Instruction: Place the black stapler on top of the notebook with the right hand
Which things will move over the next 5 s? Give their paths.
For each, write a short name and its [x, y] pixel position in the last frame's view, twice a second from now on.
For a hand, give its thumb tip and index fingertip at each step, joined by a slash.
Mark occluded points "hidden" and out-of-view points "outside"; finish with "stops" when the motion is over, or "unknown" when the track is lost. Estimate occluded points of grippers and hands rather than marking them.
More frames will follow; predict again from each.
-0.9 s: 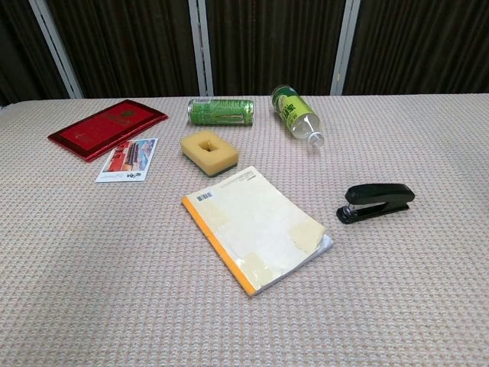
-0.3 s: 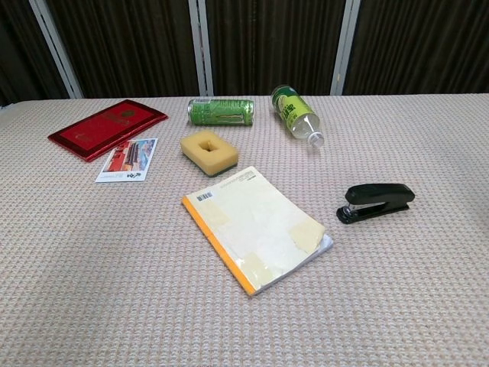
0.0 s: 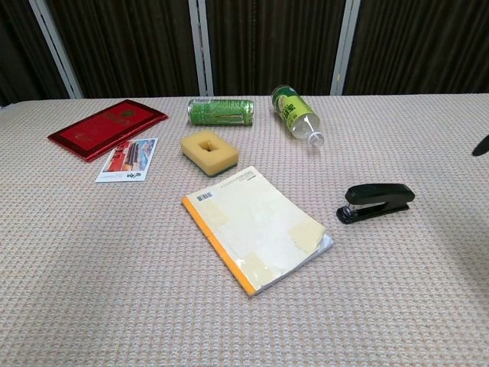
black stapler: [376, 203] [376, 203] [376, 203] [376, 203] [380, 205] [377, 203] [353, 196] [286, 217] [267, 230] [265, 234] [264, 236]
right robot hand: [487, 215]/[473, 154] [443, 217]/[412, 165] [410, 220]/[378, 176] [390, 219]/[366, 186] [380, 218]/[368, 193] [370, 214]/[366, 192] [346, 208]/[342, 185] [280, 229]/[277, 205] [260, 242]/[258, 218] [258, 245]/[252, 217] [271, 242]/[243, 193]

